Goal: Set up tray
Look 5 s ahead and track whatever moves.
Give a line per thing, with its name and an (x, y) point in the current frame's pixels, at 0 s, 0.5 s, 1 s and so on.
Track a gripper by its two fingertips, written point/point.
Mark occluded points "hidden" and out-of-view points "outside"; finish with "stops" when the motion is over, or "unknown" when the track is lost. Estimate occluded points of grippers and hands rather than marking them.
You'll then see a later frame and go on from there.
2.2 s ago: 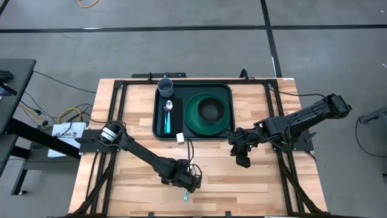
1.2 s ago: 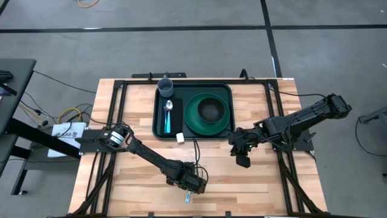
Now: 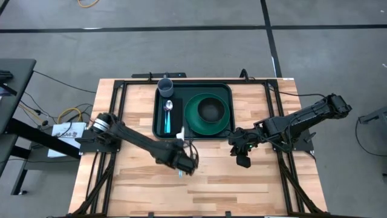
knife with teal handle: (181, 152) (179, 138) (176, 123) (174, 112) stops
robot's left gripper: (182, 160)/(182, 160) (177, 122)/(177, 122) (176, 107)/(176, 107) (175, 117)/(175, 117) (174, 119)/(174, 119) (174, 119)/(177, 119) (176, 119)/(178, 119) (189, 101)/(191, 101) (194, 96)/(196, 97) (195, 101)/(197, 102) (195, 101)/(197, 102)
robot's right gripper: (231, 156)/(231, 153) (231, 156)/(231, 153) (232, 155)/(232, 153) (233, 155)/(232, 153) (232, 155)/(232, 153) (232, 155)/(232, 153) (233, 155)/(232, 153) (243, 148)/(241, 145) (270, 138)/(268, 135) (274, 142)/(272, 139) (249, 137)/(248, 135)

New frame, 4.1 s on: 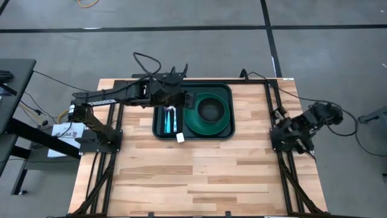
robot's left gripper: (194, 97)/(196, 97) (195, 101)/(197, 102) (195, 101)/(197, 102) (195, 106)/(197, 107) (185, 105)/(186, 108) (142, 119)/(141, 122) (134, 138)/(132, 141) (140, 144)/(138, 147) (148, 139)/(147, 141) (154, 133)/(153, 135) (154, 131)/(154, 134)
robot's right gripper: (278, 137)/(276, 134) (267, 144)/(265, 141) (244, 134)/(244, 131) (242, 130)/(242, 128) stops

